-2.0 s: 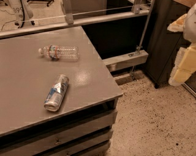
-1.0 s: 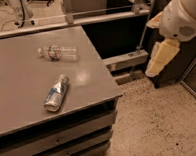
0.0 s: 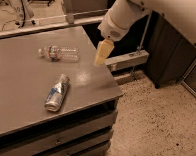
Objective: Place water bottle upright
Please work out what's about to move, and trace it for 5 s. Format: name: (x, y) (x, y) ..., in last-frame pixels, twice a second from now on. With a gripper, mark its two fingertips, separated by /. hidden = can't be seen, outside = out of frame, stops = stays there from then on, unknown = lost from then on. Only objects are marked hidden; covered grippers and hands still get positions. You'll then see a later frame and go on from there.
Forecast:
clear plastic water bottle: (60, 52) (60, 52) (60, 52) (60, 52) (60, 52) (60, 52) (60, 52) (60, 52) (59, 52) (60, 43) (64, 35)
robot gripper with yellow fingers: (97, 65)/(99, 27) (86, 58)/(90, 26) (75, 54)/(79, 25) (63, 56)/(68, 29) (54, 62)/(59, 36) (51, 64)/(56, 39) (49, 66)/(54, 41) (51, 65)/(54, 44) (51, 59)/(53, 48) (53, 49)/(55, 40) (56, 39)/(59, 30)

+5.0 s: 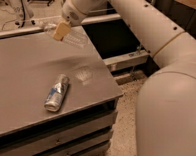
clear plastic water bottle: (64, 35) (71, 31) (72, 30) (73, 31) (76, 37) (79, 43) (82, 45) (85, 44) (85, 44) (86, 44) (87, 43)
robot gripper with yellow fingers: (56, 39)/(59, 30) (61, 32)/(64, 24) (63, 30)/(66, 21) (66, 31)/(69, 22) (69, 38)/(73, 28) (73, 44)/(76, 34) (77, 45)/(80, 36) (79, 44)/(82, 35) (81, 43)/(84, 36) (81, 43)/(84, 36) (82, 44)/(85, 36)

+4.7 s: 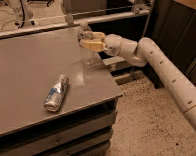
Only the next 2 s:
robot gripper with yellow fingers: (81, 43)/(84, 36) (82, 44)/(86, 36) (85, 49)/(91, 34) (89, 54)/(97, 31) (95, 55)/(103, 30)

